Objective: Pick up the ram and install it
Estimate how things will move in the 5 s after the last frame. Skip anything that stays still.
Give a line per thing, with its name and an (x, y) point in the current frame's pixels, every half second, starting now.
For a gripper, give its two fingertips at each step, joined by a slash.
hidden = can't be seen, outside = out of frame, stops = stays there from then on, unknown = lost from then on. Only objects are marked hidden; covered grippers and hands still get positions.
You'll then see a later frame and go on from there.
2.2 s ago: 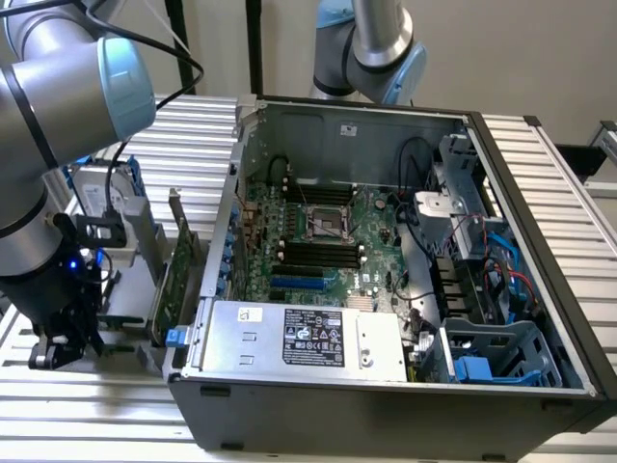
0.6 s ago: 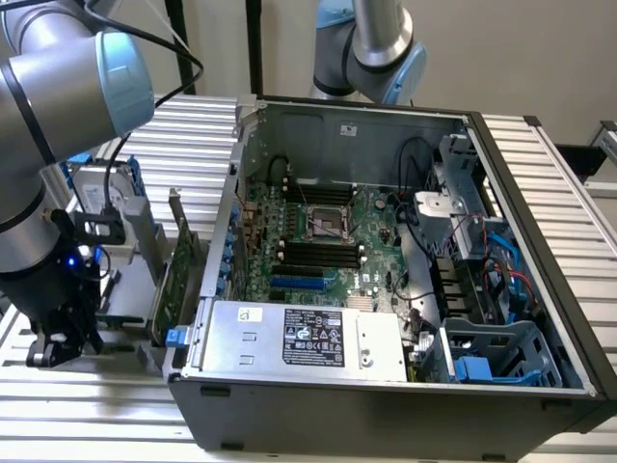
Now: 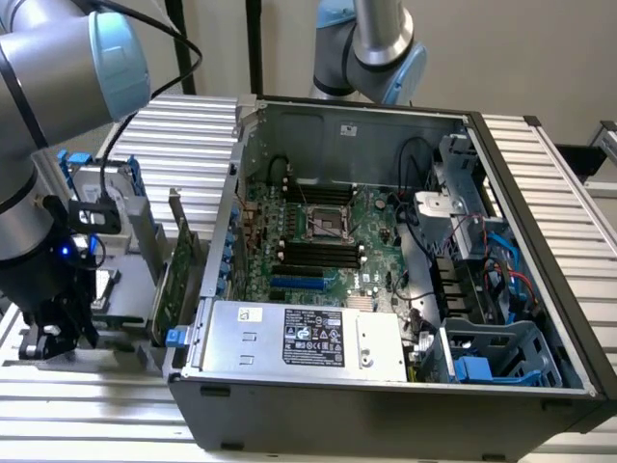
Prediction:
green RAM stick: (87, 338) (80, 328) (74, 319) (70, 307) (67, 294) (68, 281) (72, 267) (77, 250) (91, 237) (108, 229) (126, 223)
gripper: (68, 364)/(68, 364) (63, 358)/(63, 358) (56, 349)/(56, 349) (52, 339)/(52, 339) (56, 326)/(56, 326) (65, 312)/(65, 312) (77, 296)/(77, 296) (93, 278)/(93, 278) (115, 263)/(115, 263) (140, 252)/(140, 252) (166, 242)/(166, 242)

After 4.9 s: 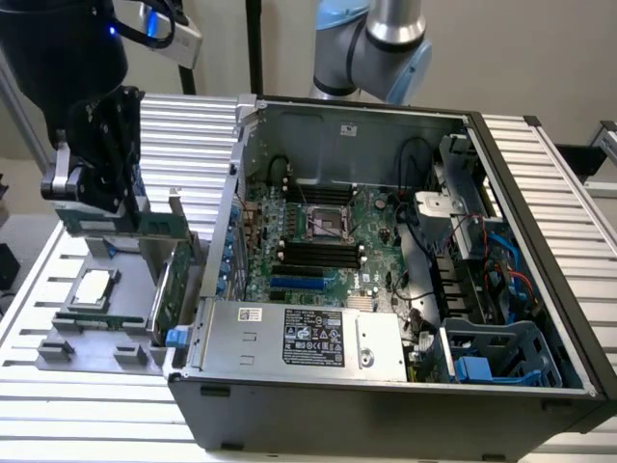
green RAM stick: (122, 224) (143, 221) (164, 219) (185, 218) (208, 217) (230, 214) (251, 209) (262, 204) (273, 198) (283, 193) (292, 188)
gripper: (160, 244)/(160, 244) (187, 236)/(187, 236) (213, 231)/(213, 231) (238, 226)/(238, 226) (261, 221)/(261, 221) (283, 215)/(283, 215) (300, 208)/(300, 208) (312, 201)/(312, 201) (315, 193)/(315, 193) (317, 186)/(317, 186) (319, 180)/(319, 180)

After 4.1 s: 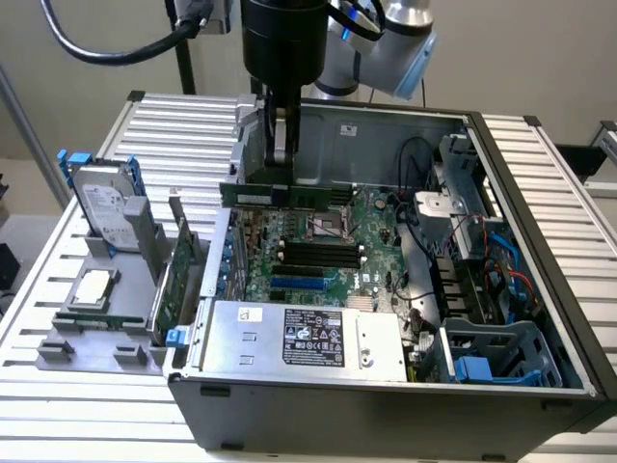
green RAM stick: (276, 197) (285, 192) (294, 187) (303, 182) (312, 180) (320, 180) (329, 180) stops
gripper: (315, 192)/(315, 192) (317, 185)/(317, 185) (319, 179)/(319, 179) (324, 174)/(324, 174) (329, 169)/(329, 169) (334, 166)/(334, 166) (340, 167)/(340, 167) stops

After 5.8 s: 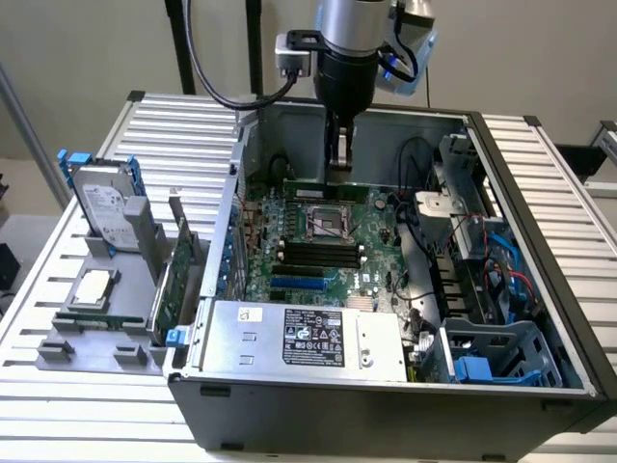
green RAM stick: (326, 192) (325, 198) (325, 204) (324, 209) (324, 215) (324, 223) (325, 231) (324, 239) (324, 245) stops
gripper: (335, 177)/(335, 177) (332, 181)/(332, 181) (331, 186)/(331, 186) (330, 191)/(330, 191) (331, 196)/(331, 196) (331, 202)/(331, 202) (331, 209)/(331, 209) (331, 215)/(331, 215) (330, 219)/(330, 219) stops

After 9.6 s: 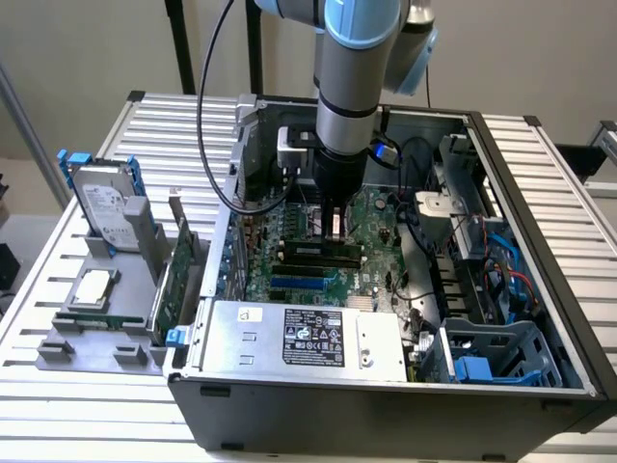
gripper: (326, 224)/(326, 224) (326, 224)/(326, 224) (327, 224)/(327, 224) (327, 225)/(327, 225) (327, 225)/(327, 225) (320, 200)/(338, 242) (321, 199)/(339, 241) (323, 192)/(341, 234) (331, 213)/(331, 213) stops

